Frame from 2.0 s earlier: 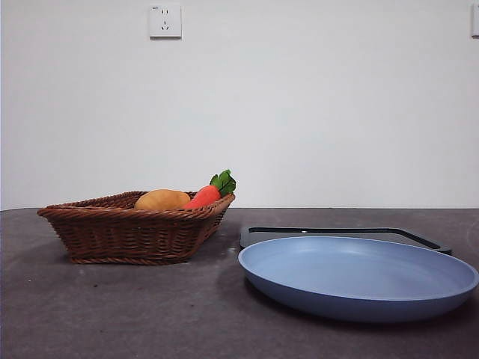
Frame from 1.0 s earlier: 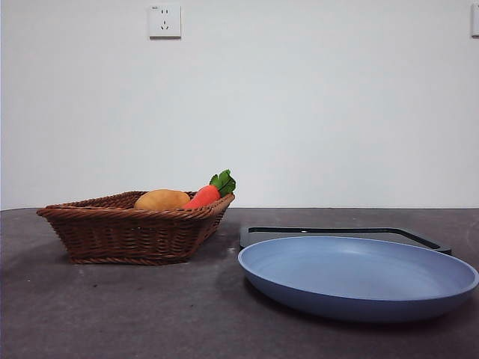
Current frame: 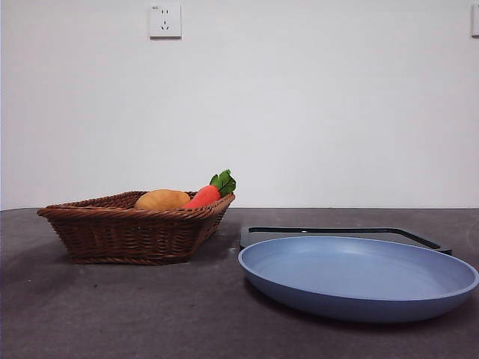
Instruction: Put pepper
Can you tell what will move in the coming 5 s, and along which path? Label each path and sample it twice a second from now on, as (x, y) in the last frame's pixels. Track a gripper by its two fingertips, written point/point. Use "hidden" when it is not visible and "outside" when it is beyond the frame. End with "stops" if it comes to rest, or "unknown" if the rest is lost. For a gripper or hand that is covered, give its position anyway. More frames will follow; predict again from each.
blue plate: (358, 278) (358, 278) (358, 278) (358, 279) (363, 216) (383, 114) (385, 110) (382, 106) (379, 104) (374, 107) (330, 140)
green pepper: hidden hidden hidden hidden hidden hidden hidden hidden hidden (147, 189) (235, 139)
left gripper: outside outside outside outside (8, 87)/(53, 56) (101, 172)/(144, 162) (105, 225)/(149, 219) (109, 227)/(145, 223) (117, 226)/(139, 223) (131, 187)/(154, 193) (219, 138)/(247, 145)
right gripper: outside outside (419, 234)/(463, 249) (431, 274)/(441, 281) (433, 198)/(443, 204) (462, 100)/(471, 108) (468, 95)/(477, 103) (465, 93)/(474, 101) (462, 92)/(471, 100) (456, 96)/(465, 104) (409, 139)/(417, 145)

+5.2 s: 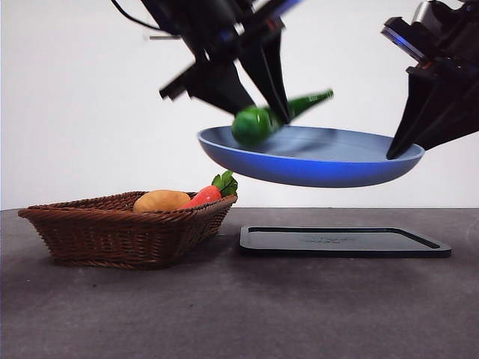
blue plate: (311, 156) (309, 164) (321, 172) (334, 202) (333, 227) stops
green pepper: (275, 117) (281, 153) (300, 161) (321, 195) (323, 220) stops
left gripper: (258, 117)/(288, 123) (258, 139)/(293, 136) (267, 115)/(296, 98) outside outside outside outside outside outside outside outside
right gripper: (388, 158)/(396, 164) (389, 162)/(396, 167) (396, 171)/(404, 175) (399, 200)/(406, 204) (392, 226)/(399, 229) (405, 174)/(426, 182) outside outside outside outside outside

